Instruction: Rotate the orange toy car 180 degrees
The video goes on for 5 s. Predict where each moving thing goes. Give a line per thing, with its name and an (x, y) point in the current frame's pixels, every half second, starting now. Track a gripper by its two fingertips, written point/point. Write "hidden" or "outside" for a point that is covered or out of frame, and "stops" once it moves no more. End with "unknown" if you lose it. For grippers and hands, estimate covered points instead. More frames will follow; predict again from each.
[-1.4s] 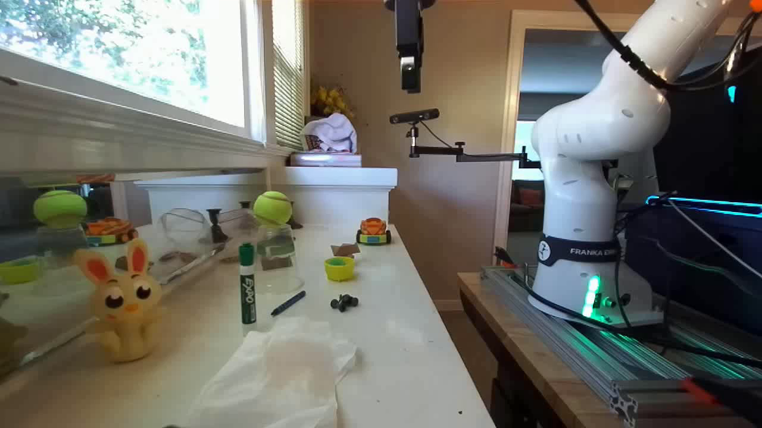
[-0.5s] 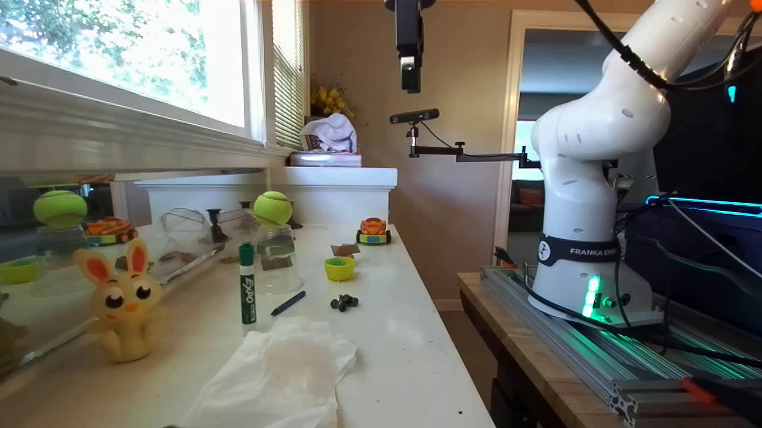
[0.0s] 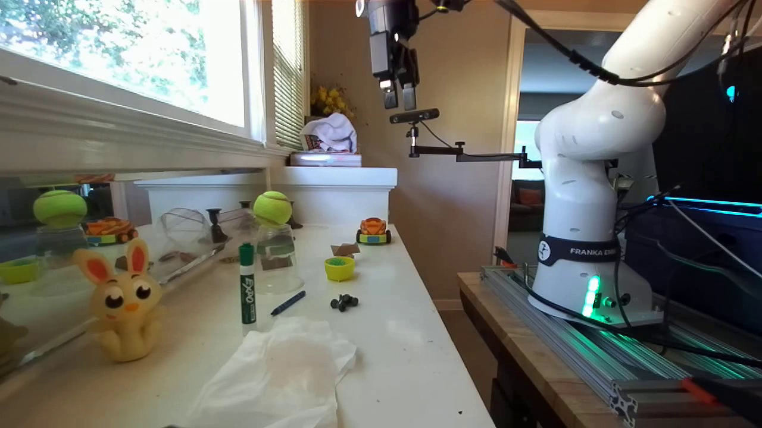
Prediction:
gripper: (409, 110)/(391, 109) (401, 131)/(375, 131) (402, 142)/(372, 144) (388, 161)/(354, 161) (387, 168)/(352, 169) (375, 185)/(343, 182) (373, 201)/(342, 199) (379, 214)/(347, 211) (386, 218)/(355, 216) (391, 217)/(361, 216) (393, 220)/(363, 220)

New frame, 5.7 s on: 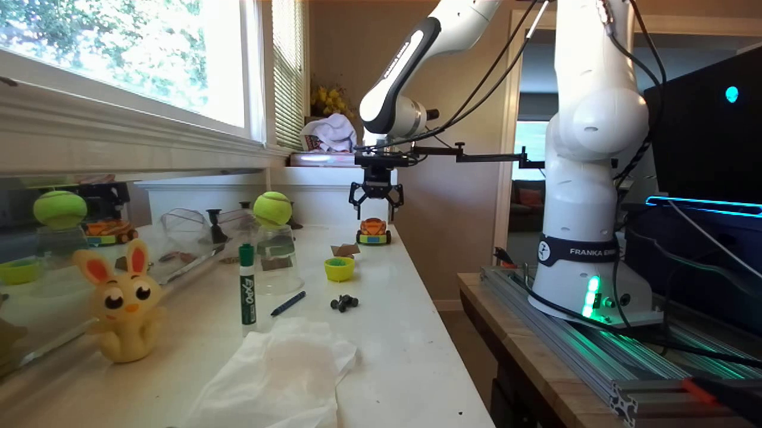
orange toy car: (374, 232) (374, 232) (374, 232) (374, 232) (374, 232) (368, 224) (367, 214) (369, 216) (369, 222) (370, 230) (370, 237)
gripper: (391, 220)/(361, 219) (388, 224)/(358, 222) (388, 226)/(358, 224) (387, 230)/(359, 229) (383, 233)/(362, 232) (379, 225)/(359, 226) (380, 214)/(365, 215) (379, 214)/(372, 217) (376, 220)/(378, 223) (378, 229)/(380, 232) (378, 234)/(379, 237)

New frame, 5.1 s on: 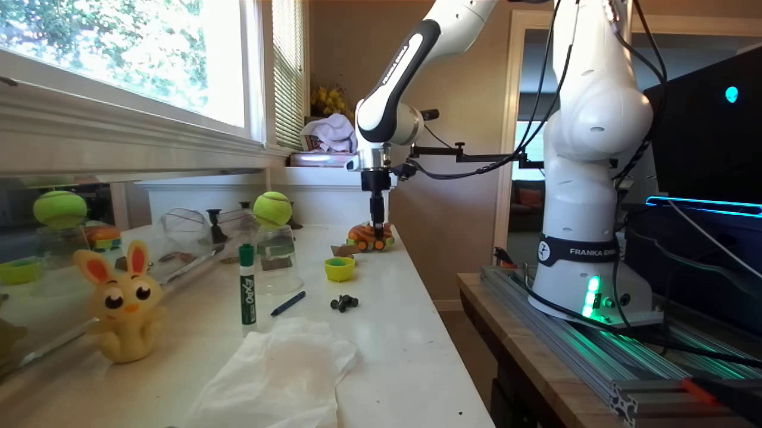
gripper: (378, 234)/(379, 237) (378, 235)/(379, 238) (376, 232)/(380, 235) (381, 227)/(390, 229) (380, 225)/(394, 227) (375, 223)/(390, 224) (373, 222)/(389, 223) (374, 224)/(390, 224) stops

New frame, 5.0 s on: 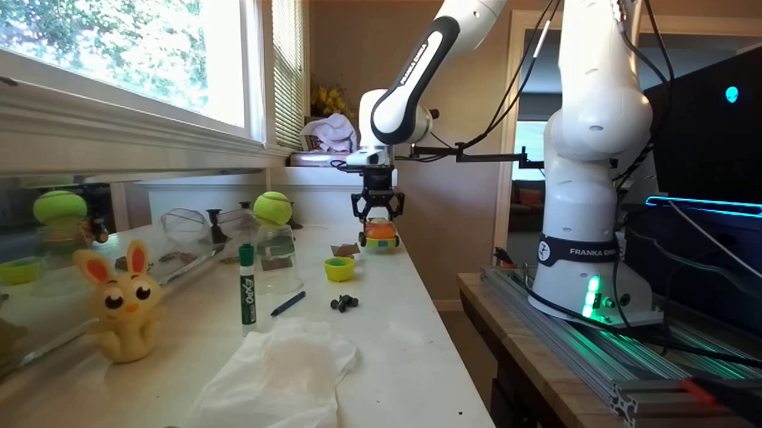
gripper: (367, 232)/(389, 230) (369, 232)/(391, 231) (374, 231)/(396, 230) (374, 231)/(396, 230) (370, 228)/(400, 227) (370, 222)/(401, 222) (383, 189)/(416, 188) (384, 189)/(416, 188) (372, 181)/(401, 179) (365, 173)/(387, 171) (364, 171)/(381, 170)

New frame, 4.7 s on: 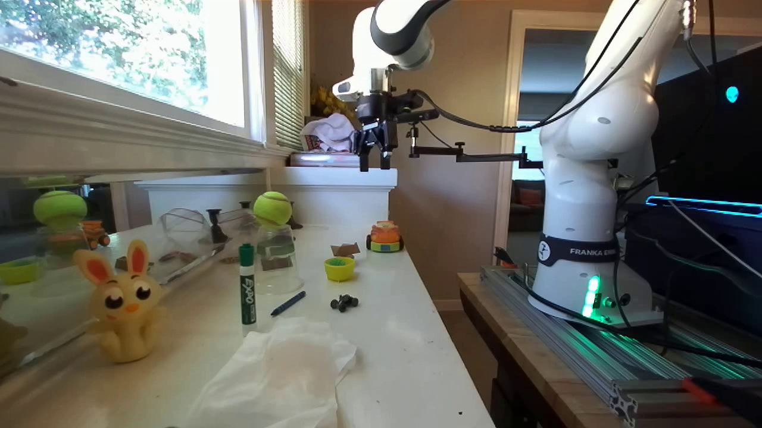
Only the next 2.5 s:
gripper: (365, 172)/(384, 170) (363, 171)/(380, 169) (362, 169)/(376, 168) (365, 170)/(374, 169) stops

